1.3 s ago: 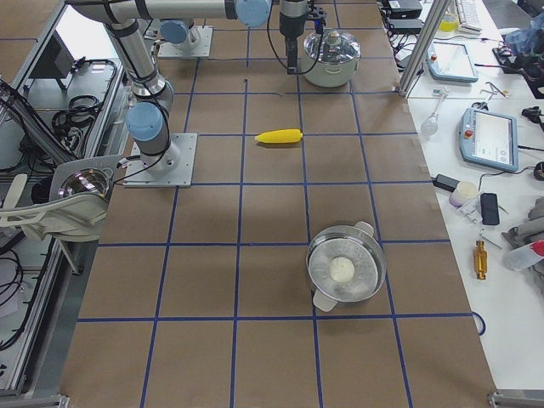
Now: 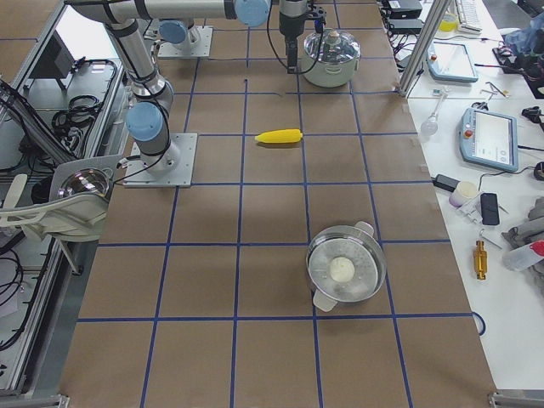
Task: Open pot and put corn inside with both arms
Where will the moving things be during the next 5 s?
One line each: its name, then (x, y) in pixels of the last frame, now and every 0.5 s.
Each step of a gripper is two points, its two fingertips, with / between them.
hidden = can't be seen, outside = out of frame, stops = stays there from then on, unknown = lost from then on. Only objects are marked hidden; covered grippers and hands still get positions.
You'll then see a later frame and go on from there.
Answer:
yellow corn cob: (280, 136) (280, 136) (280, 136) (280, 136) (280, 136) (280, 136) (280, 136) (280, 136) (280, 136) (280, 136) (290, 128)
glass pot lid: (332, 45) (332, 45) (332, 45) (332, 45) (332, 45) (332, 45) (332, 45) (332, 45) (333, 32) (334, 19) (328, 12)
robot's left gripper: outside outside outside outside (320, 6)/(323, 16) (331, 26)/(334, 36) (332, 31)/(335, 41) (333, 36)/(335, 42) (333, 32)/(335, 38) (335, 13)/(338, 18) outside/(334, 2)
robot's right gripper: (290, 56)/(291, 73) (290, 55)/(291, 72) (290, 55)/(291, 72) (289, 56)/(291, 73) (290, 59)/(291, 75) (300, 79)/(301, 96) (286, 102)/(286, 119) (274, 113)/(273, 130) (273, 122)/(274, 139) (278, 128)/(280, 145) (282, 135)/(283, 143)

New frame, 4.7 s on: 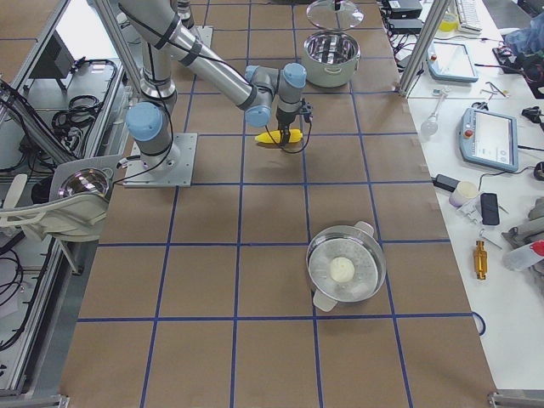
yellow corn cob: (280, 136) (295, 124) (311, 102) (328, 59) (332, 43) (332, 49) (331, 56) stops
glass pot lid: (335, 14) (324, 10) (315, 12) (311, 24) stops
robot's left gripper: (336, 7)/(338, 12) outside/(330, 1) (317, 1)/(318, 7) (315, 12)/(316, 17) (315, 15)/(316, 20) (313, 17)/(314, 22) (312, 17)/(312, 22) (312, 12)/(313, 21) (313, 1)/(313, 11) outside outside
robot's right gripper: (280, 129)/(282, 145) (285, 134)/(286, 142) (317, 97)/(317, 105) (334, 55)/(333, 60) (334, 44)/(335, 49) (332, 46)/(334, 51) (330, 38)/(336, 51) (332, 41)/(337, 55) (326, 59)/(325, 77) (303, 68)/(301, 87) (291, 71)/(289, 88)

